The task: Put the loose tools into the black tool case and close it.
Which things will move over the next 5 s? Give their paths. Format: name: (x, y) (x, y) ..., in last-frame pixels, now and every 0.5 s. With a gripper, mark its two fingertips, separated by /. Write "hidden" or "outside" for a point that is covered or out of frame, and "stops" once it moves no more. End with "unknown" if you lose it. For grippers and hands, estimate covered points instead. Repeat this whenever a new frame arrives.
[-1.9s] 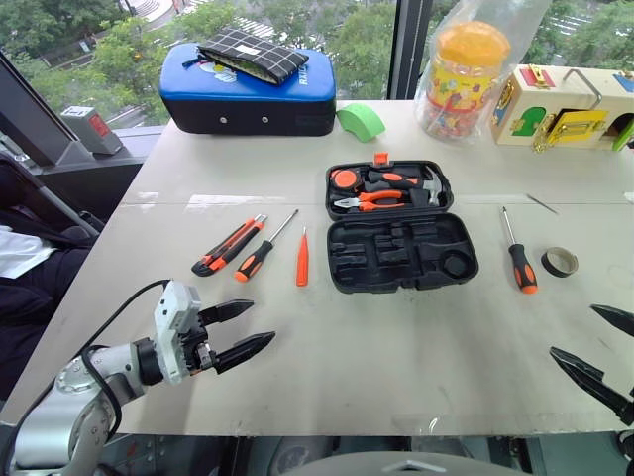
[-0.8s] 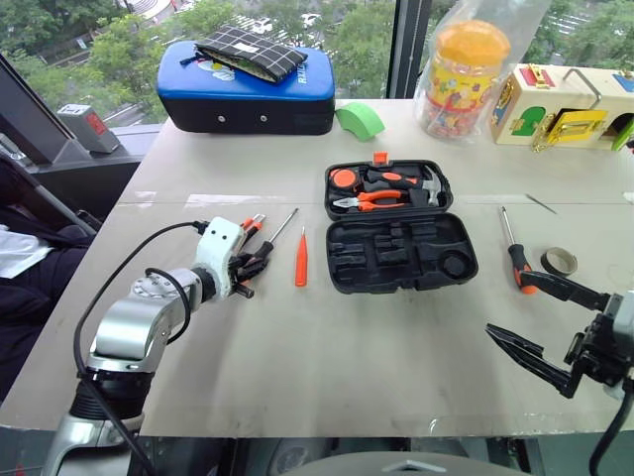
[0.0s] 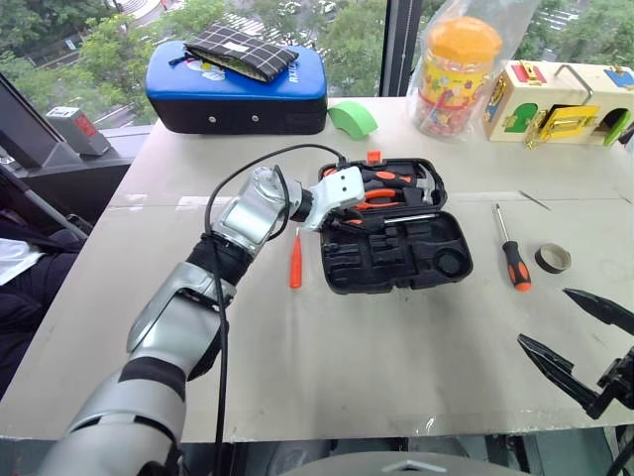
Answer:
black and orange screwdriver: (374, 224) (368, 228) (368, 227) (369, 226) (371, 226) (372, 225) (363, 223) (370, 223) (361, 224) stops
black and orange screwdriver: (513, 256) (515, 257) (517, 258) (518, 259) (519, 260) (519, 260) (509, 255) (516, 258) (475, 201) (430, 201) (416, 220)
orange and black utility knife: hidden hidden hidden (231, 246) (231, 246) (231, 246) hidden (231, 245) (218, 251) stops
left gripper: (365, 222)/(369, 231) (357, 226)/(360, 235) (360, 225)/(362, 232) (363, 224)/(365, 229) (365, 224)/(367, 229) (365, 225)/(366, 231) (367, 216)/(367, 223) (364, 239)/(371, 280) (323, 257)/(339, 298) (304, 265)/(324, 304) (295, 264)/(317, 303)
right gripper: (518, 336)/(563, 290) (521, 329)/(571, 284) (517, 319)/(568, 275) (513, 308)/(566, 267) (503, 309)/(553, 269) (496, 309)/(543, 269) (494, 285)/(544, 256) (509, 275)/(533, 258) (478, 222)/(494, 205) (443, 220)/(451, 197) (434, 237)/(439, 207)

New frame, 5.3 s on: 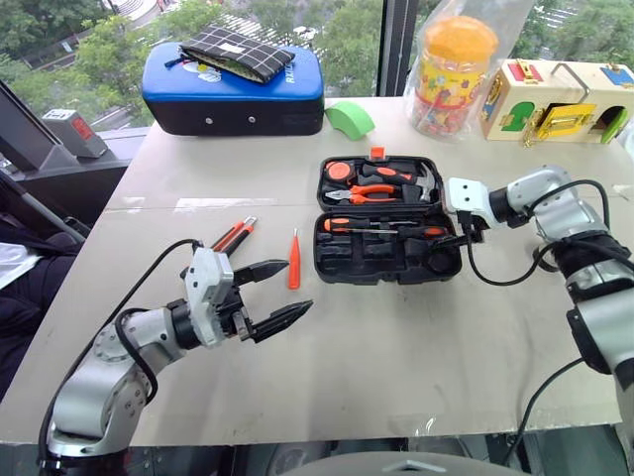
orange voltage tester pen: (295, 261) (295, 261) (295, 261) (295, 261) (295, 261) (297, 259) (307, 235) (337, 216) (363, 238) stops
left gripper: (289, 263)/(313, 301) (288, 262)/(311, 300) (281, 252)/(308, 285) (251, 237)/(283, 261) (237, 233)/(272, 249) (276, 248)/(304, 258) (295, 239)/(308, 245) (325, 218)/(331, 227) (349, 233)/(352, 244) (351, 232)/(354, 244) (359, 228)/(362, 239)
right gripper: (429, 247)/(432, 213) (413, 239)/(415, 215) (399, 230)/(402, 221) (394, 253)/(400, 227) (396, 291)/(409, 236) (411, 295)/(428, 242) (424, 298)/(444, 244) (435, 302)/(461, 251) (448, 309)/(481, 261) stops

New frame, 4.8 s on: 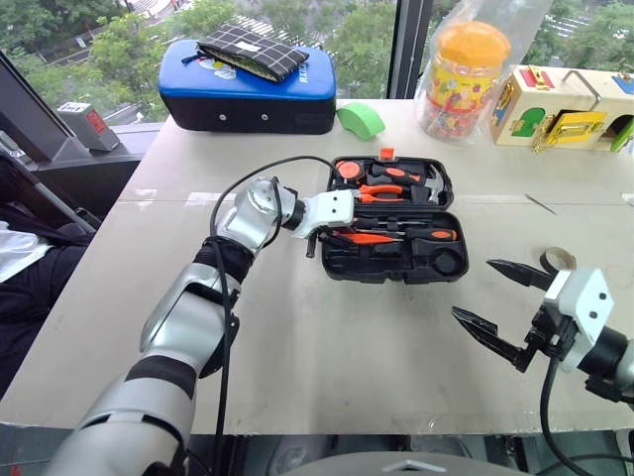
orange and black utility knife: hidden (222, 247) (226, 246) (226, 246) (229, 246) (229, 246) (229, 246) (230, 245) (231, 245) (224, 247) (253, 239)
left gripper: (354, 232)/(357, 245) (367, 223)/(369, 229) (362, 237)/(364, 243) (364, 233)/(365, 238) (364, 226)/(365, 232) (376, 219)/(376, 225) (366, 232)/(366, 238) (368, 231)/(368, 237) (369, 231)/(371, 237) (266, 197)/(284, 207) (248, 231)/(263, 250)
right gripper: (452, 308)/(486, 261) (447, 303)/(481, 257) (448, 303)/(483, 258) (446, 298)/(480, 252) (446, 300)/(481, 256) (445, 303)/(479, 259) (444, 304)/(479, 259) (444, 305)/(478, 259) (443, 305)/(477, 260) (437, 302)/(470, 255) (432, 303)/(459, 252)

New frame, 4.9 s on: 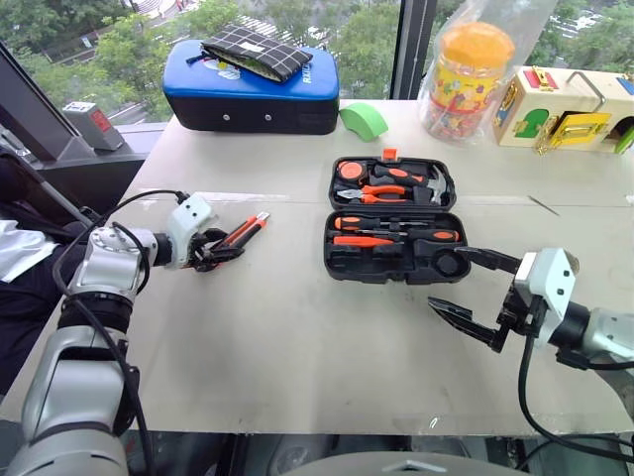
orange and black utility knife: (232, 242) (340, 229) (360, 250) (366, 261) (369, 263) (377, 261) stops
left gripper: (227, 233)/(245, 251) (332, 222)/(339, 245) (352, 245)/(356, 265) (362, 236)/(368, 265) (359, 254)/(361, 260) (380, 264)/(382, 271) (371, 252)/(371, 259) (375, 248)/(375, 254) (379, 244)/(379, 250) (385, 245)/(386, 251) (389, 251)/(390, 257)
right gripper: (428, 298)/(454, 249) (448, 319)/(478, 266) (484, 333)/(522, 281) (496, 337)/(537, 286) (489, 326)/(530, 276) (490, 331)/(529, 281) (483, 326)/(521, 276) stops

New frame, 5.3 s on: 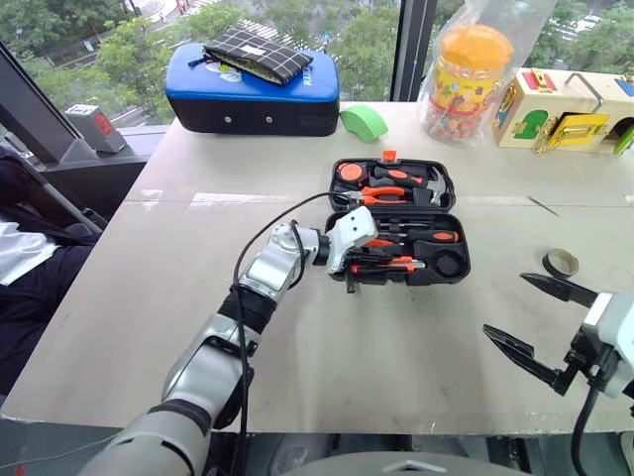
black and orange screwdriver: (371, 224) (371, 224) (371, 224) (369, 224) (367, 224) (369, 224) (370, 224) (370, 224) (358, 224) (361, 232) (363, 236)
black and orange screwdriver: (418, 236) (418, 236) (418, 236) (415, 235) (413, 234) (416, 234) (417, 234) (416, 234) (405, 232) (410, 243) (411, 249)
orange voltage tester pen: (366, 242) (366, 242) (366, 242) (363, 242) (361, 242) (364, 242) (365, 242) (364, 241) (353, 242) (355, 251) (355, 256)
orange and black utility knife: (379, 265) (377, 264) (377, 264) (375, 265) (373, 265) (375, 265) (376, 265) (376, 265) (368, 264) (368, 275) (367, 281)
roll of black tape: (561, 263) (559, 262) (560, 262) (533, 252) (477, 245) (451, 255) (449, 260) (447, 262) (438, 259) (440, 274) (441, 282)
black tool case: (395, 223) (395, 223) (395, 223) (392, 223) (390, 222) (393, 222) (394, 222) (393, 222) (382, 220) (386, 229) (388, 233)
left gripper: (391, 255)/(392, 261) (395, 247)/(397, 268) (402, 234)/(408, 280) (400, 233)/(406, 281) (378, 237)/(386, 282) (352, 236)/(369, 284) (334, 224)/(357, 258) (309, 200)/(335, 209) (322, 183)/(329, 187) (324, 186)/(330, 191) (324, 188)/(327, 193)
right gripper: (483, 325)/(519, 275) (504, 301)/(536, 265) (533, 272)/(552, 255) (516, 260)/(527, 247) (464, 255)/(472, 240) (438, 266)/(445, 252) (435, 246)/(441, 234) (436, 199)/(441, 192) (450, 197)/(455, 191) (442, 197)/(446, 192) (440, 199)/(444, 194)

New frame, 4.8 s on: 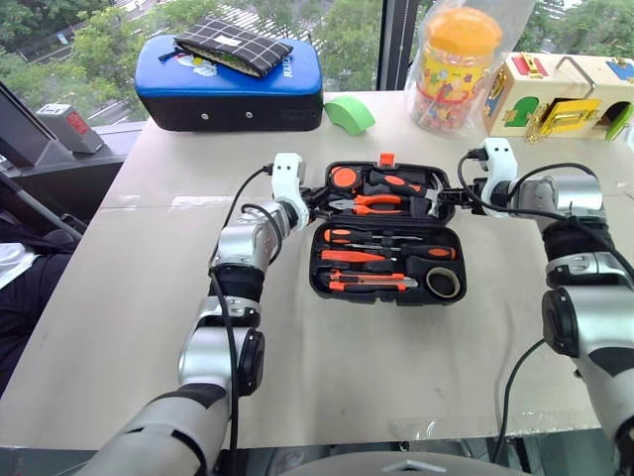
black tool case: (388, 235) (388, 231) (388, 227) (387, 240) (384, 263) (382, 245) (381, 240) (381, 242) (378, 241) (376, 240) (372, 239)
left gripper: (326, 187)/(330, 192) (320, 190)/(324, 195) (314, 192)/(318, 198) (300, 213)/(303, 219) (267, 271)/(269, 279) (317, 284)/(319, 289) (353, 253)/(354, 260) stops
right gripper: (437, 197)/(441, 192) (445, 202)/(449, 197) (454, 207)/(458, 201) (463, 244)/(467, 237) (467, 321)/(470, 314) (452, 274)/(455, 268) (444, 282)/(447, 277) (399, 287)/(402, 282) (391, 282)/(395, 277) (393, 268)/(397, 262) (391, 211)/(396, 205)

